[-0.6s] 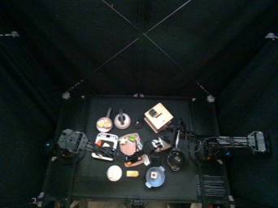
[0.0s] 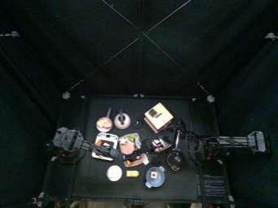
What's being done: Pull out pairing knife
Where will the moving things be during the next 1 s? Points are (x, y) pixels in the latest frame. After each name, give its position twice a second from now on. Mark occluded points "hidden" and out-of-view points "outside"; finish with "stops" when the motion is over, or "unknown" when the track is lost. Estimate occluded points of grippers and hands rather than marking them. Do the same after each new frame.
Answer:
paring knife: (159, 146) (149, 145) (137, 141)
robot's left gripper: (153, 150) (143, 148) (129, 146)

